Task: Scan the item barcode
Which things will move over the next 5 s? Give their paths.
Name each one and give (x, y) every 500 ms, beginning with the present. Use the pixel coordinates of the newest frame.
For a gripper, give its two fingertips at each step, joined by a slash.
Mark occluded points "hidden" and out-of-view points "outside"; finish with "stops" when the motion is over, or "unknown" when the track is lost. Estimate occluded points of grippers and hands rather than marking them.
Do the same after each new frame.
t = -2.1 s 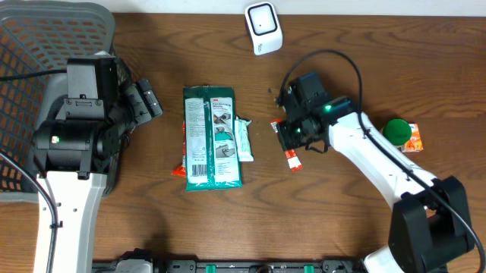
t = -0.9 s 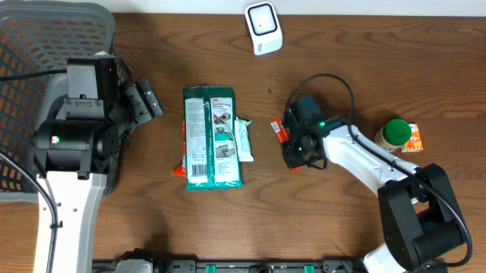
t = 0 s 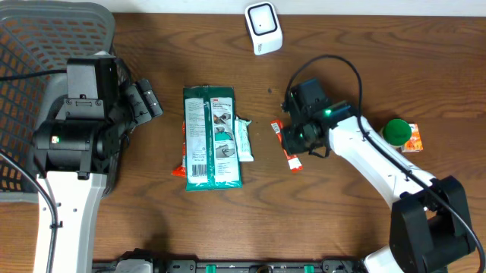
red stick sachet: (286, 145) (286, 145) (287, 145) (288, 143) (288, 143) (288, 143) (287, 142) (287, 142) (292, 141) (299, 140) (301, 140)
robot's right gripper: (284, 146)/(298, 142) (289, 162)/(300, 159) (291, 162)/(298, 160) (289, 159)/(297, 157) (290, 157)/(300, 154) (293, 155)/(298, 154) (292, 156)/(298, 155) (294, 156)/(294, 156) (311, 149)/(311, 149) (321, 147)/(321, 147) (313, 156)/(313, 156)

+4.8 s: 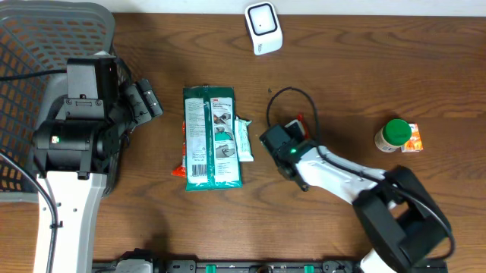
red stick sachet: (303, 139) (292, 146) (292, 143) (294, 145) (295, 147) (297, 149) stops
robot's right gripper: (316, 154)/(316, 154) (296, 162)/(305, 156) (281, 153)/(293, 147) (304, 150)/(304, 150) (302, 164)/(302, 164) (306, 152)/(306, 152) (306, 175)/(307, 175) (290, 143)/(307, 139) (294, 148)/(305, 145) (296, 159)/(306, 156) (301, 161)/(301, 161)

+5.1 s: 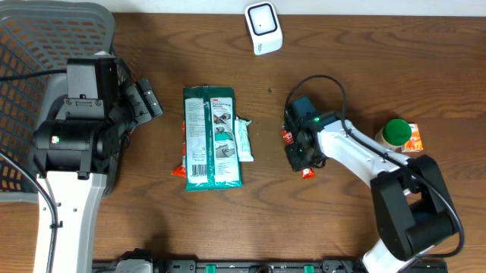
red stick sachet: (298, 152) (296, 108) (294, 63) (277, 37) (272, 29) (274, 32) (274, 35) (294, 47) (325, 57) (346, 105) (359, 123)
robot's right gripper: (301, 162)/(301, 162) (302, 118)/(302, 118) (310, 62)/(310, 62) (278, 44)/(278, 44) (273, 42)/(273, 42) (276, 41)/(276, 41) (272, 43)/(272, 43) (300, 54)/(300, 54) (323, 73)/(323, 73) (358, 120)/(358, 120) (367, 125)/(367, 125)

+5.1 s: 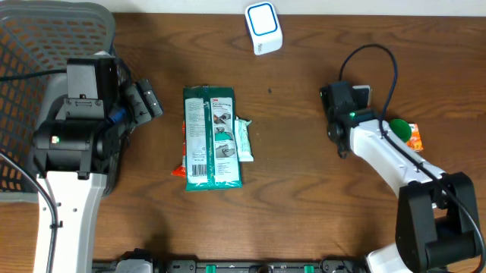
red stick sachet: (361, 125) (366, 132) (370, 133) stops
robot's right gripper: (366, 126)/(366, 126) (361, 133)/(378, 133) (360, 133)/(363, 133) (369, 138)/(369, 138) (344, 133)/(351, 135) (276, 128)/(289, 126) (235, 126)/(249, 120) (223, 128)/(237, 124) (217, 128)/(234, 124) (216, 139)/(233, 136) (216, 139)/(233, 137)

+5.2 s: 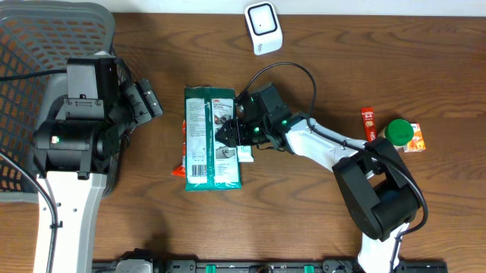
green 3M gloves package: (213, 139) (212, 139) (209, 140) (208, 140) (206, 140) (204, 141) (201, 142) (197, 142) (194, 142) (209, 136) (241, 132)
small white and mint packet: (241, 140) (242, 140) (242, 141) (240, 142) (238, 142) (236, 141) (234, 141) (233, 142) (231, 142) (229, 143) (227, 143)
robot's right gripper: (216, 138)/(234, 137) (218, 138)/(235, 137) (218, 139)/(233, 138) (219, 139)/(223, 139) (232, 111)/(248, 109) (210, 142)/(231, 138) (206, 145)/(223, 141) (207, 146)/(216, 144) (207, 149)/(216, 147) (218, 135)/(218, 135) (266, 132)/(266, 132)

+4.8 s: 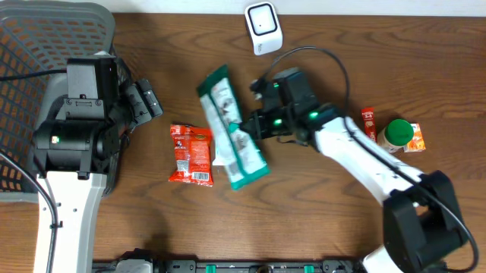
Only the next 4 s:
green 3M gloves package: (232, 127) (253, 139) (254, 142) stops
robot's left gripper: (109, 110)/(149, 94) (109, 110)/(149, 94) (109, 110)/(149, 94) (109, 110)/(149, 94) (109, 110)/(149, 94) (109, 110)/(149, 94) (108, 100)/(148, 84) (176, 116)/(177, 115) (227, 133)/(228, 133)
robot's right gripper: (243, 127)/(243, 127) (272, 140)/(272, 140) (266, 141)/(288, 135) (269, 139)/(292, 134) (271, 139)/(294, 133) (272, 139)/(297, 132) (284, 135)/(306, 130) (279, 140)/(299, 135) (277, 142)/(293, 138)

